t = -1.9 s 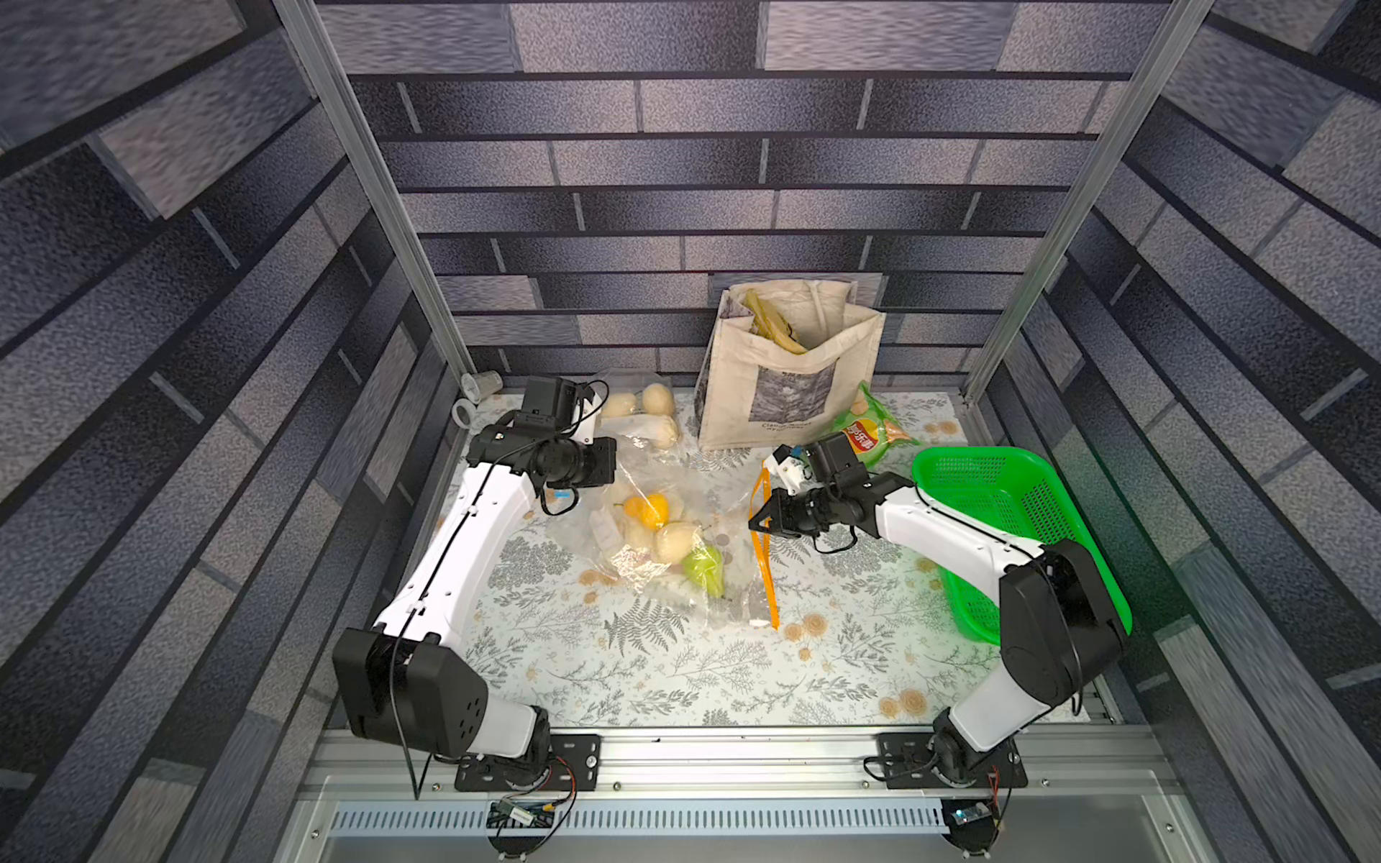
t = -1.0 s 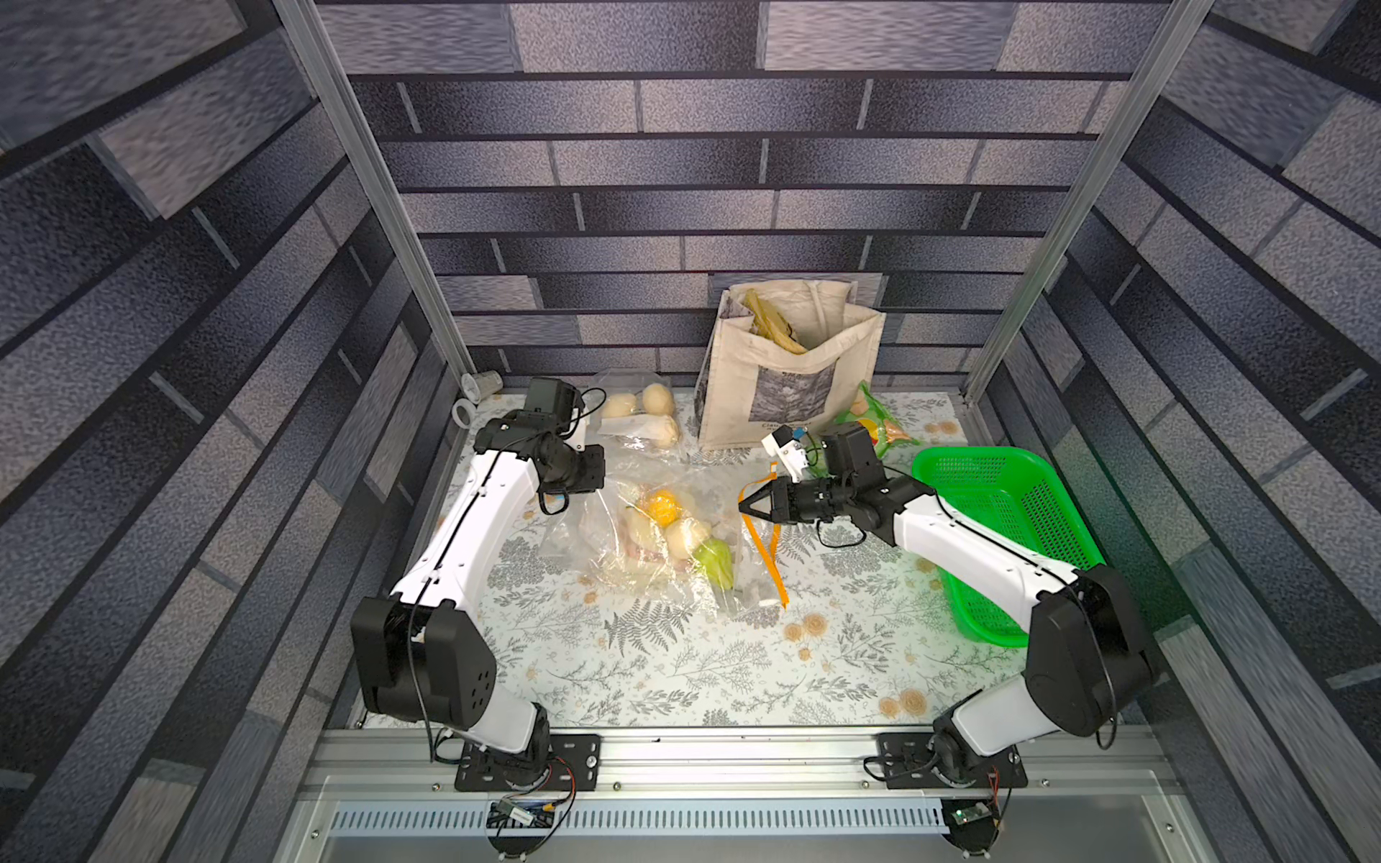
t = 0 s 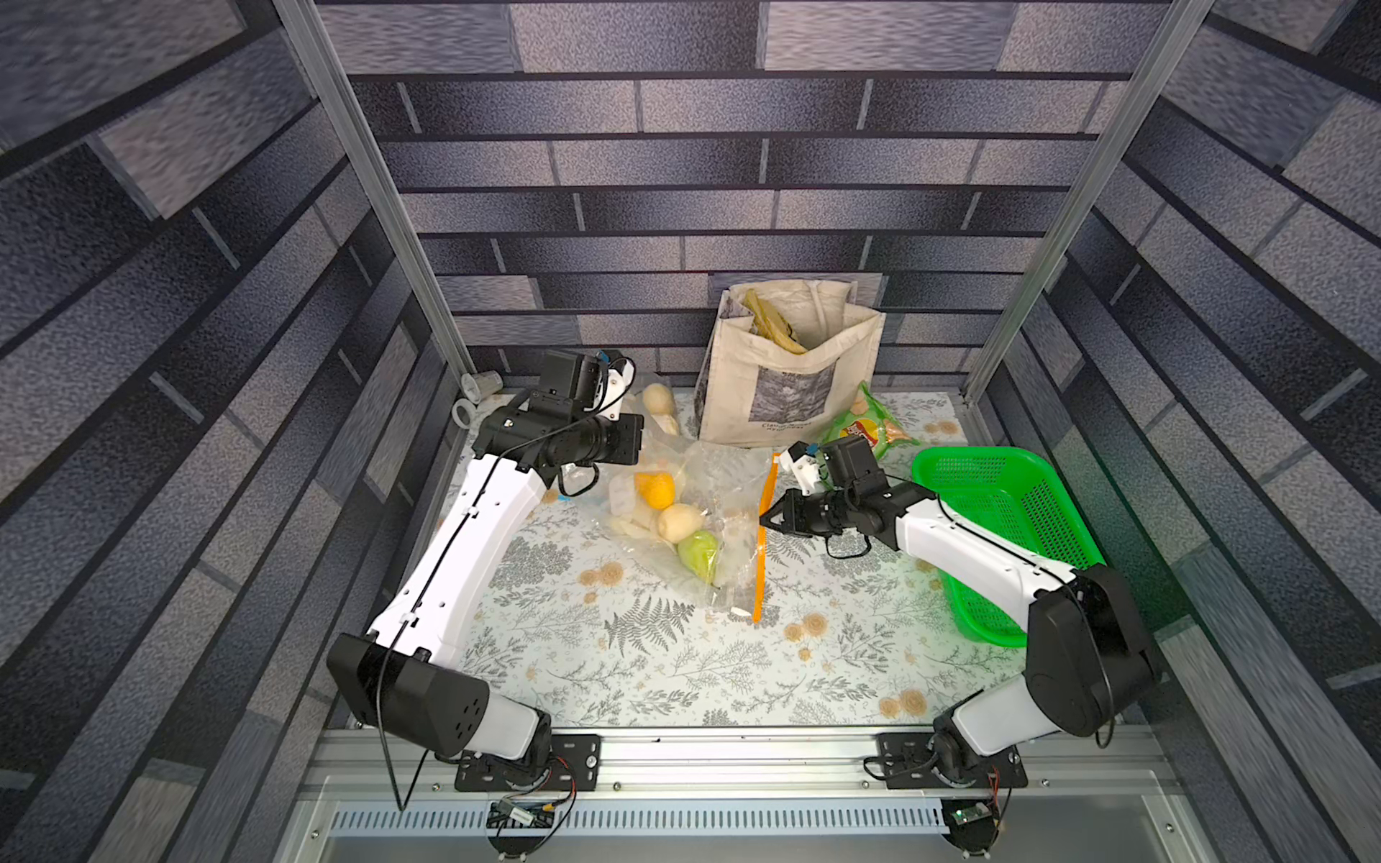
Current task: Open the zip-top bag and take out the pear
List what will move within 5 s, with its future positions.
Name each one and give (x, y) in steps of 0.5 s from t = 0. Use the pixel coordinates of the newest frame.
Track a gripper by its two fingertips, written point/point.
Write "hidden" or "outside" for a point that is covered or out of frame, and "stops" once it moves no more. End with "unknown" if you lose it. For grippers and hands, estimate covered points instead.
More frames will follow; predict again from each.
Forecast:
green pear: (699, 554) (699, 556) (716, 569) (723, 571) stops
round beige fruit: (680, 522) (678, 526) (691, 537) (697, 536) (699, 533) (699, 534) (701, 535) (705, 535) stops
orange fruit: (656, 490) (649, 495) (661, 508) (665, 511) (665, 511) (665, 511) (666, 512) (670, 512) stops
robot's left gripper: (638, 438)/(638, 438) (621, 424)/(621, 425) (611, 449)/(611, 449) (594, 469)/(604, 468) (591, 472)/(605, 471) (592, 476)/(605, 475) (592, 478)/(606, 478) (585, 482)/(599, 481) (579, 491)/(605, 490) (569, 459)/(605, 460) (688, 455)/(718, 472)
robot's right gripper: (762, 519)/(763, 520) (763, 520)/(764, 521) (762, 520)/(764, 520) (757, 514)/(761, 515) (775, 526)/(795, 532) (759, 528)/(778, 536) (761, 525)/(762, 525) (760, 508)/(761, 508) stops

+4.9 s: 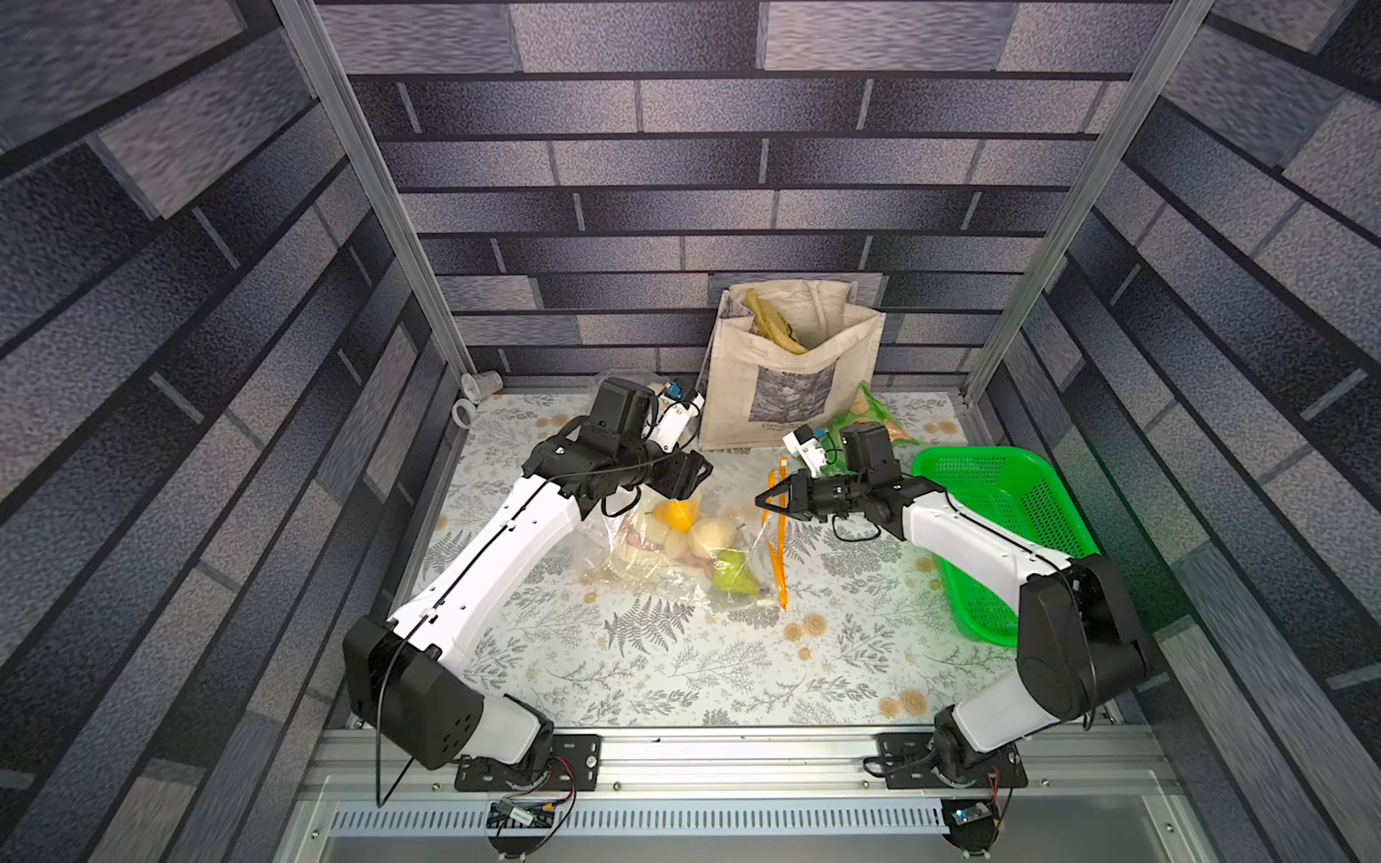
robot's left gripper: (677, 452)/(708, 469) (728, 491)/(756, 507) (748, 510)/(771, 520) (757, 522)/(758, 523) (753, 523)/(754, 523) (753, 529)/(753, 529) stops
robot's right gripper: (758, 500)/(758, 500) (758, 492)/(758, 493) (757, 489)/(758, 489) (753, 485)/(764, 494) (794, 493)/(814, 500) (775, 538)/(797, 544) (751, 551)/(775, 557) (738, 570)/(759, 569) (727, 585)/(741, 572) (718, 596)/(732, 579) (717, 583)/(731, 572)

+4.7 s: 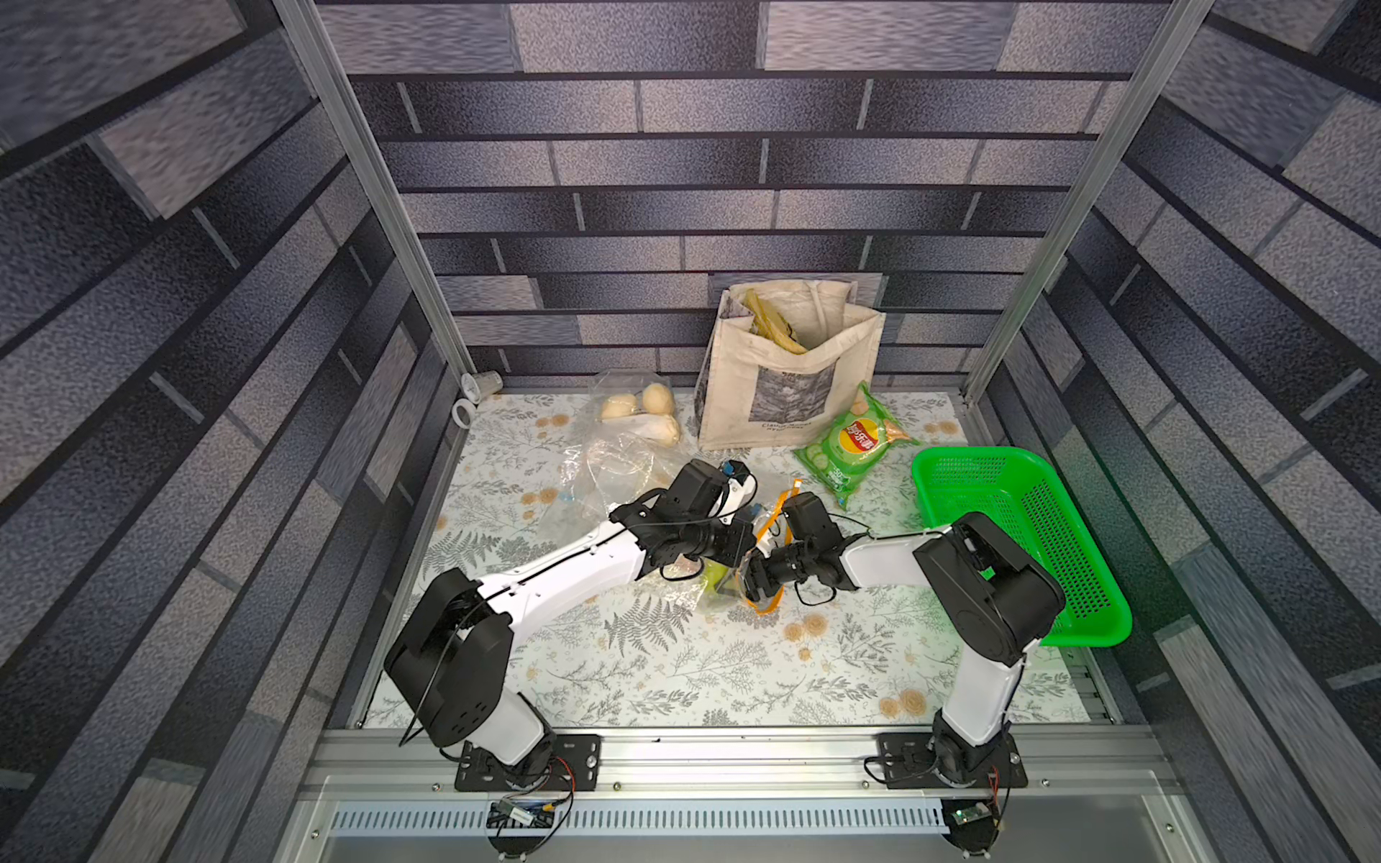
green pear: (721, 576) (761, 552) (801, 529) (842, 505) hidden hidden (962, 494) (968, 496) hidden (969, 496) (969, 496)
robot's right gripper: (716, 589)/(729, 576) (723, 580)/(738, 570) (752, 548)/(768, 541) (829, 512)/(852, 514) (937, 492)/(970, 508) (960, 497)/(987, 515) (950, 478)/(975, 495) (955, 469)/(992, 495) (861, 510)/(886, 518) (790, 550)/(806, 554) (747, 549)/(771, 561)

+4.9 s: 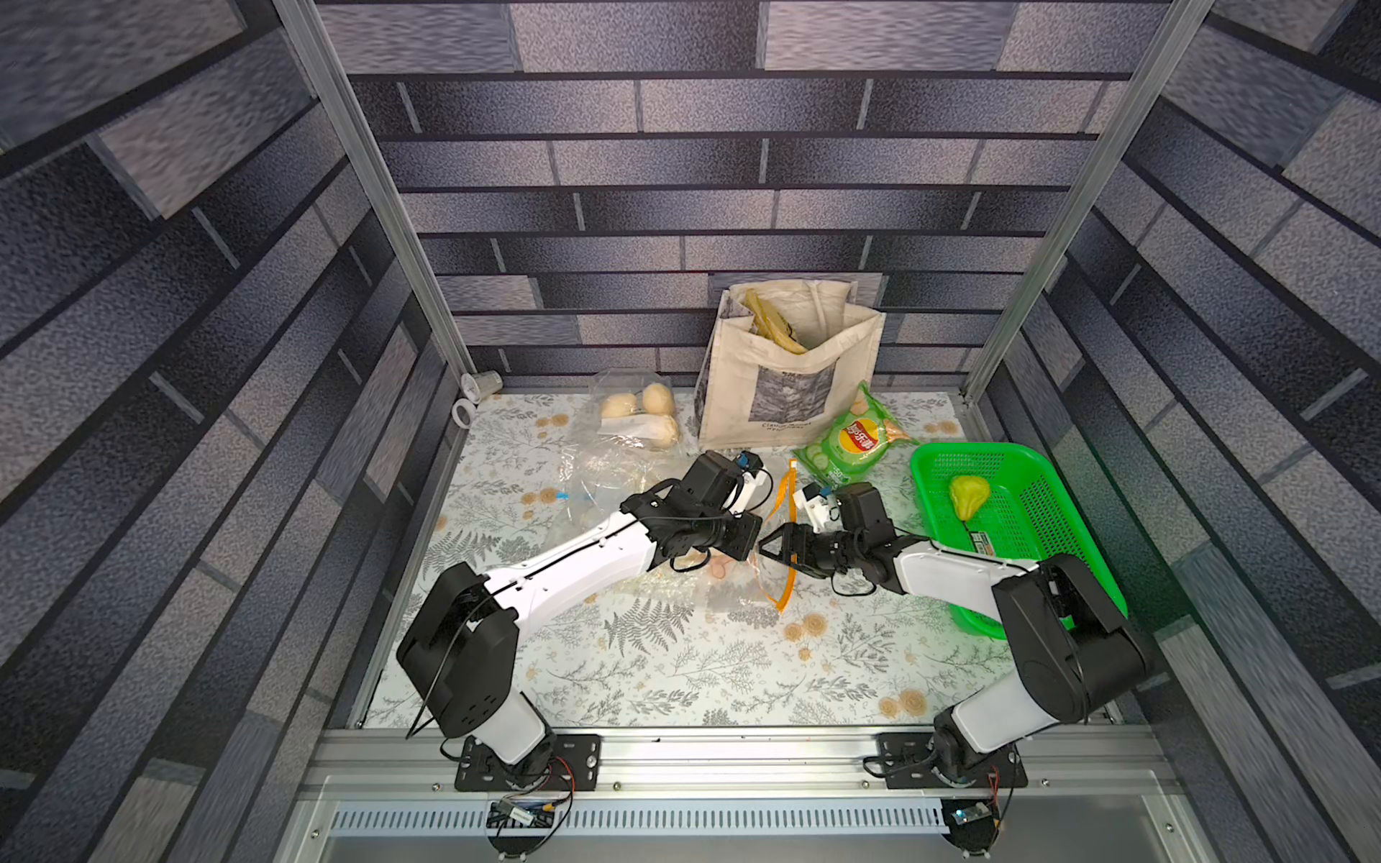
round beige fruit: hidden hidden hidden hidden hidden hidden hidden (814, 529) hidden (967, 524) (965, 537)
robot's right gripper: (755, 548)/(777, 559) (734, 533)/(762, 556) (719, 530)/(743, 557) (715, 523)/(737, 549) (709, 524)/(735, 548) (701, 533)/(727, 547) (720, 539)/(743, 553) (760, 524)/(781, 538) (880, 481)/(916, 496) (960, 492)/(1004, 508) (950, 520)/(992, 534)

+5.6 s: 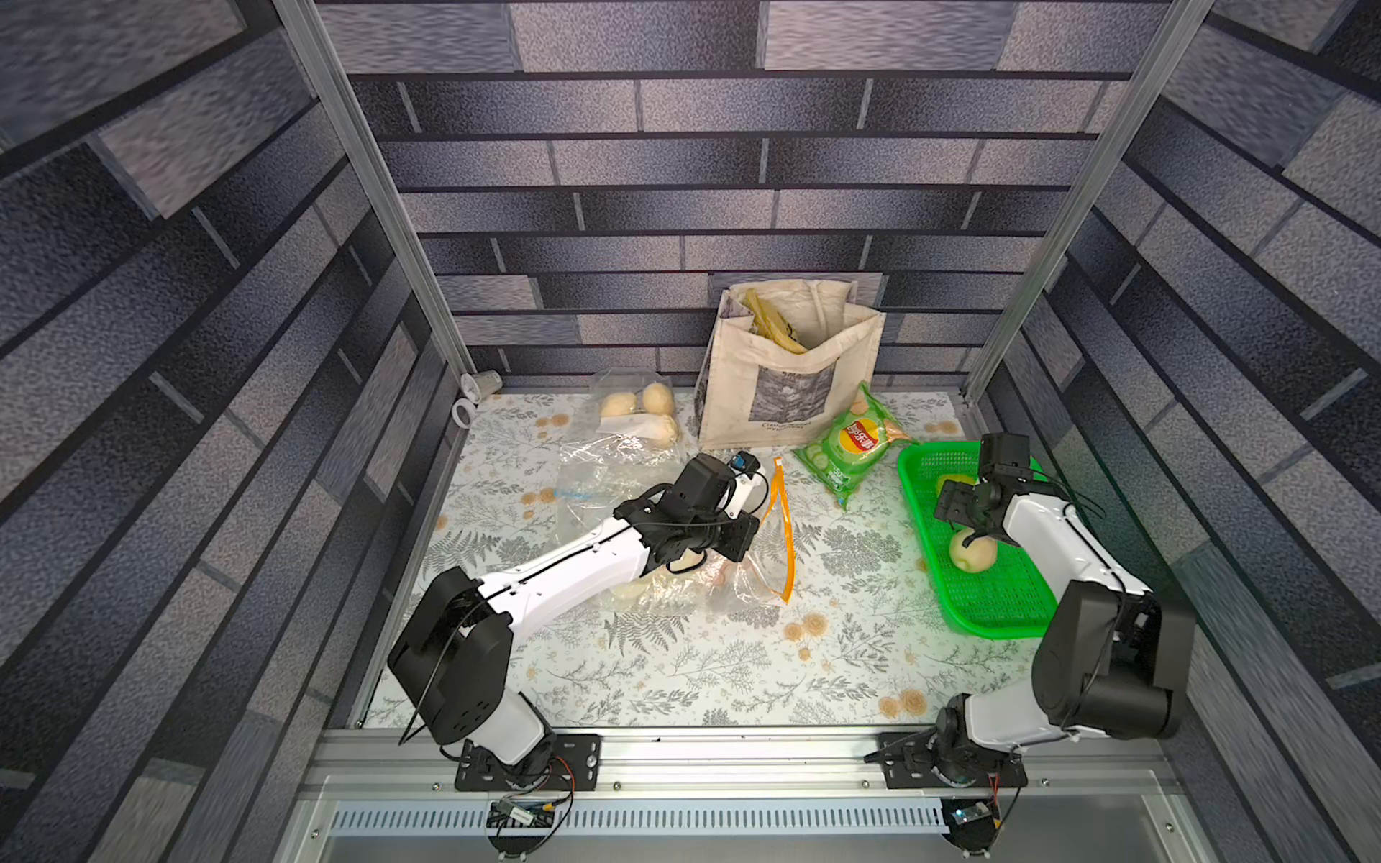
robot's left gripper: (756, 530)/(757, 530) (762, 526)/(763, 527) (765, 526)/(767, 527) (767, 524)/(769, 525) (771, 520)/(773, 521) (780, 525)/(782, 526) (791, 525)/(793, 526) (792, 524)/(794, 526) (786, 525)/(787, 525) (788, 527)/(788, 528) (764, 528)/(764, 528)
robot's right gripper: (948, 508)/(1000, 525) (881, 488)/(911, 500) (804, 520)/(822, 532) (749, 532)/(768, 547) (717, 531)/(739, 550) (697, 528)/(718, 546) (680, 526)/(694, 541) (670, 534)/(687, 540) (672, 536)/(686, 540) (689, 539)/(703, 547) (698, 529)/(713, 537)

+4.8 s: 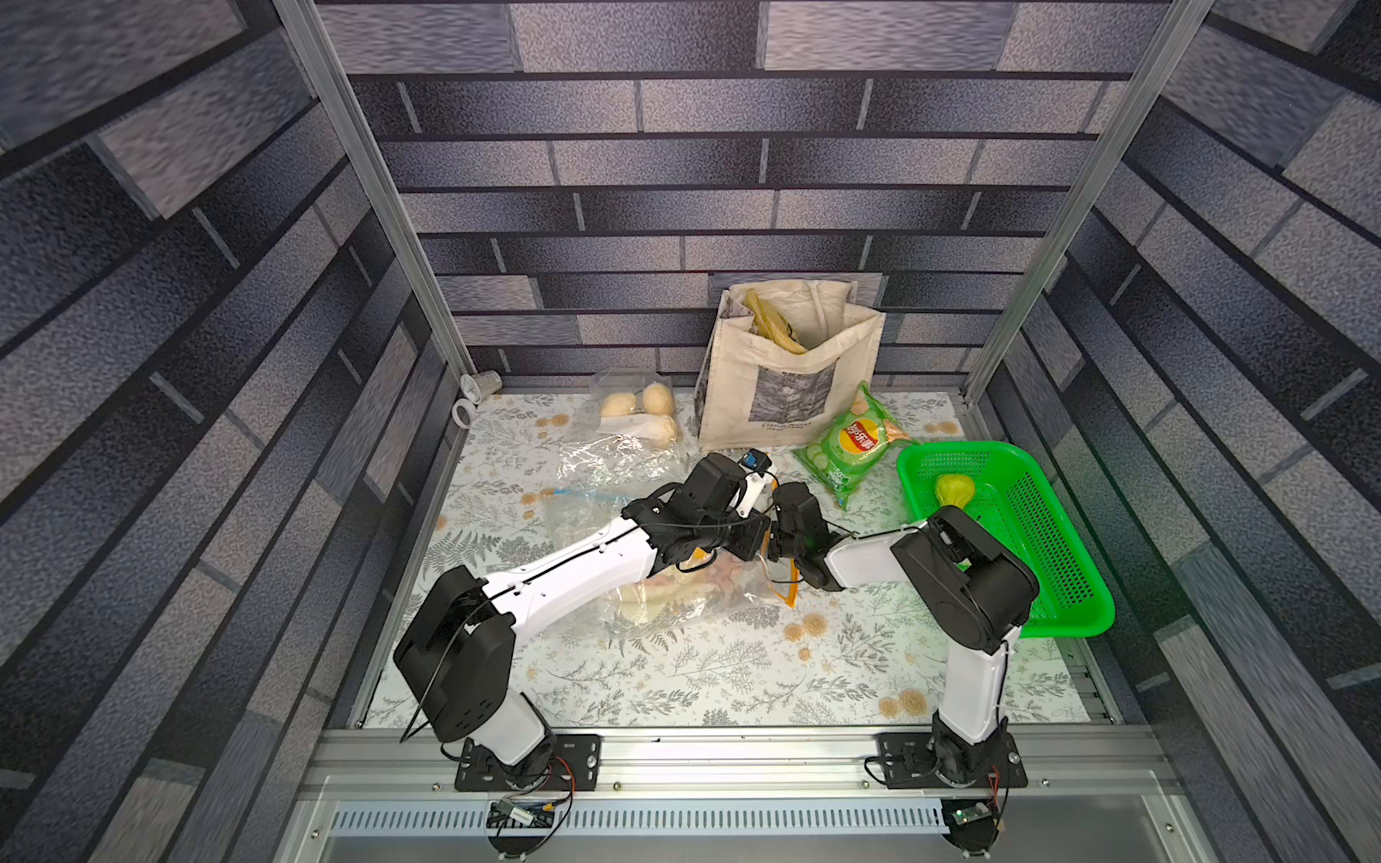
clear zip-top bag with orange seal: (678, 548) (665, 542) (645, 535) (630, 531) (615, 531) (601, 531) (546, 534) (511, 535) stops
orange fruit: (701, 548) hidden (777, 507) (911, 479) (964, 509) (1017, 540) (1013, 547) (1003, 548) (1003, 548) hidden hidden
robot's left gripper: (766, 527)/(767, 527) (748, 526)/(748, 526) (720, 521)/(721, 521) (708, 523)/(709, 523) (698, 525)/(699, 525) (678, 519)/(679, 520) (626, 510)/(628, 510) (569, 508)/(603, 505) (585, 418)/(629, 413) (668, 441)/(693, 440) (666, 481)/(689, 483)
robot's right gripper: (695, 529)/(709, 537) (718, 518)/(735, 526) (775, 498)/(793, 508) (905, 470)/(934, 486) (992, 493)/(1033, 511) (1004, 493)/(1052, 514) (971, 476)/(1015, 499) (852, 468)/(890, 482) (826, 471)/(859, 482) (792, 489)/(821, 499) (791, 490)/(820, 500)

